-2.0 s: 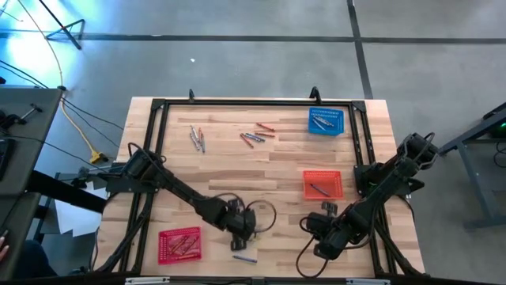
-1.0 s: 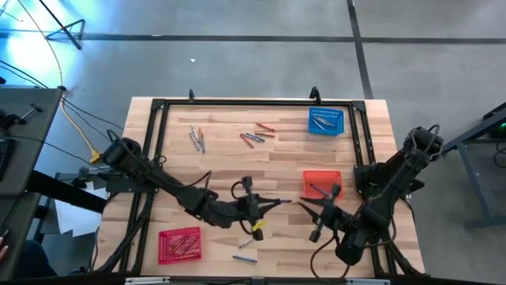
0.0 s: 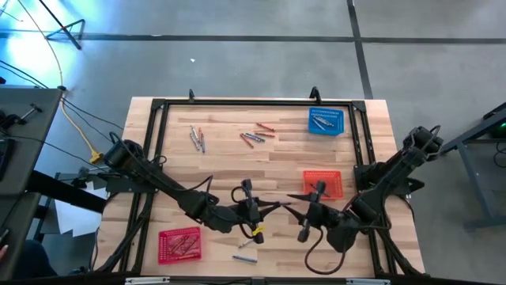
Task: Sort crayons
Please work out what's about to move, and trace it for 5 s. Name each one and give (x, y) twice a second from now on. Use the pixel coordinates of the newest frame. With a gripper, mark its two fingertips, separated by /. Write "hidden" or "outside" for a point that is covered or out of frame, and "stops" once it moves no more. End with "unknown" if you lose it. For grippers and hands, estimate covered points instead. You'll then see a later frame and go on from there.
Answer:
dark blue crayon: (281, 203) (282, 206) (290, 199) (298, 192) (306, 184) (315, 182) stops
robot's left gripper: (280, 204)/(280, 204) (282, 207)/(282, 207) (283, 207)/(283, 207) (283, 205)/(284, 209) (283, 200)/(285, 209) (283, 197)/(286, 205) (284, 195)/(286, 203) (284, 195)/(286, 203) (284, 195)/(286, 203) (269, 215)/(269, 223) (254, 237)/(255, 243)
robot's right gripper: (284, 206)/(287, 196) (280, 214)/(283, 203) (280, 206)/(281, 204) (280, 203)/(280, 203) (305, 181)/(305, 181) (330, 170)/(330, 170) (325, 183)/(325, 183) (324, 185)/(324, 184) (322, 187)/(326, 183) (308, 199)/(310, 193) (309, 205)/(311, 199)

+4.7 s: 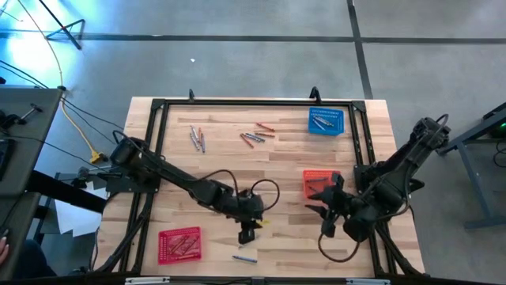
robot's left gripper: (261, 220)/(262, 227) (252, 242)/(253, 249) (252, 240)/(253, 247) (248, 236)/(249, 243) (244, 233)/(244, 240) (253, 243)/(252, 251) (252, 248)/(251, 256) (250, 242)/(248, 249) (248, 243)/(248, 244) (249, 240)/(249, 241) (260, 218)/(260, 218)
robot's right gripper: (306, 205)/(308, 198) (309, 204)/(310, 198) (310, 204)/(312, 197) (311, 203)/(312, 197) (311, 203)/(312, 197) (311, 203)/(312, 197) (311, 203)/(312, 197) (311, 203)/(313, 196) (311, 203)/(313, 196) (311, 203)/(313, 196) (314, 187)/(317, 181)

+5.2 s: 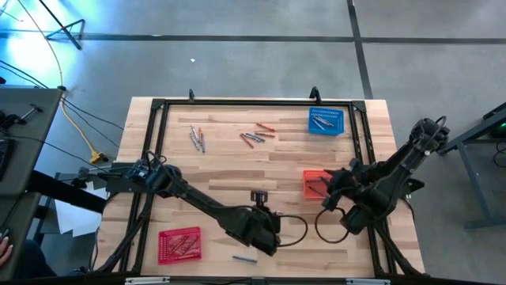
gray crayon: hidden (289, 192) (300, 198) (301, 201) (303, 206) (305, 208) (301, 201) (313, 163) (321, 137) (321, 127) (320, 121)
robot's left gripper: (269, 210)/(269, 210) (280, 194)/(280, 194) (300, 197)/(300, 197) (298, 200)/(298, 200) (301, 205)/(301, 205) (304, 209)/(304, 209) (301, 198)/(301, 205) (286, 166)/(290, 176) (250, 149)/(254, 158) (241, 141)/(246, 150) (239, 130)/(244, 138)
robot's right gripper: (321, 176)/(325, 171) (313, 178)/(316, 173) (303, 200)/(304, 192) (304, 208)/(303, 201) (305, 211)/(304, 203) (305, 210)/(305, 210) (303, 206)/(303, 206) (313, 156)/(313, 156) (327, 130)/(327, 130) (327, 122)/(327, 121) (325, 117)/(325, 117)

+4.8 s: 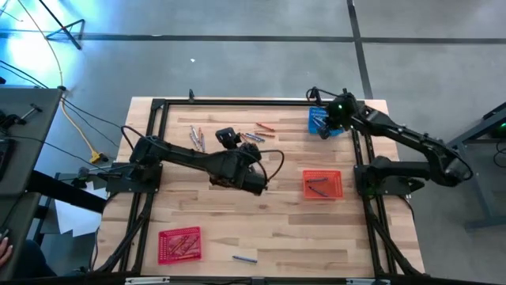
robot's left gripper: (240, 133)/(244, 142) (239, 129)/(243, 138) (239, 132)/(244, 140) (238, 133)/(244, 142) (236, 157)/(240, 166) (241, 208)/(239, 219) (246, 235)/(245, 246) (251, 258)/(252, 269) (245, 255)/(245, 266) (244, 253)/(244, 254) (251, 249)/(251, 249)
robot's right gripper: (324, 119)/(324, 119) (325, 119)/(325, 119) (323, 118)/(324, 118) (320, 117)/(324, 114) (299, 122)/(302, 118) (292, 152)/(294, 147) (294, 176)/(295, 170) (295, 182)/(296, 176) (296, 181)/(297, 175) (296, 181)/(297, 175) (300, 180)/(301, 174)

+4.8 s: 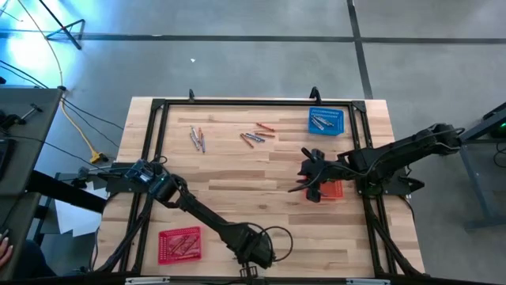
blue crayon with pale wrapper: hidden hidden (260, 184) (263, 179) (266, 174) (266, 172) (262, 176) (261, 177) (263, 174) stops
robot's left gripper: (246, 253)/(246, 253) (253, 226)/(253, 226) (261, 184)/(261, 184) (259, 169)/(259, 169) (264, 157)/(264, 157) (264, 173)/(264, 173) (260, 177)/(260, 177) (262, 175)/(262, 175) (265, 174)/(265, 174) (266, 170)/(266, 170) (267, 170)/(268, 171)
robot's right gripper: (297, 181)/(298, 175) (307, 174)/(308, 168) (320, 156)/(322, 150) (321, 143)/(324, 137) (301, 157)/(302, 150) (291, 174)/(290, 167) (283, 176)/(281, 168) (274, 178)/(272, 171) (269, 178)/(267, 170) (269, 176)/(267, 170) (267, 169)/(267, 169)

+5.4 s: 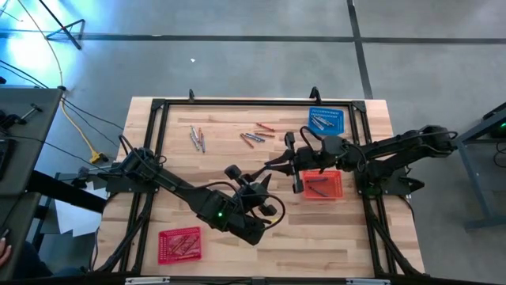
blue crayon with pale wrapper: (263, 169) (293, 149) hidden hidden hidden hidden (321, 183) stops
robot's left gripper: (266, 168)/(271, 173) (264, 170)/(270, 177) (260, 169)/(265, 175) (260, 171)/(265, 177) (260, 171)/(265, 178) (239, 178)/(243, 185) (234, 184)/(238, 190) (231, 177)/(235, 184) stops
robot's right gripper: (265, 164)/(265, 164) (292, 147)/(292, 147) (319, 166)/(319, 166) (320, 182)/(321, 180) (314, 180)/(316, 175) (286, 157)/(287, 150) (274, 134)/(276, 128) (266, 130)/(267, 125) (267, 127)/(269, 122) (268, 129)/(269, 125) (267, 131)/(268, 127)

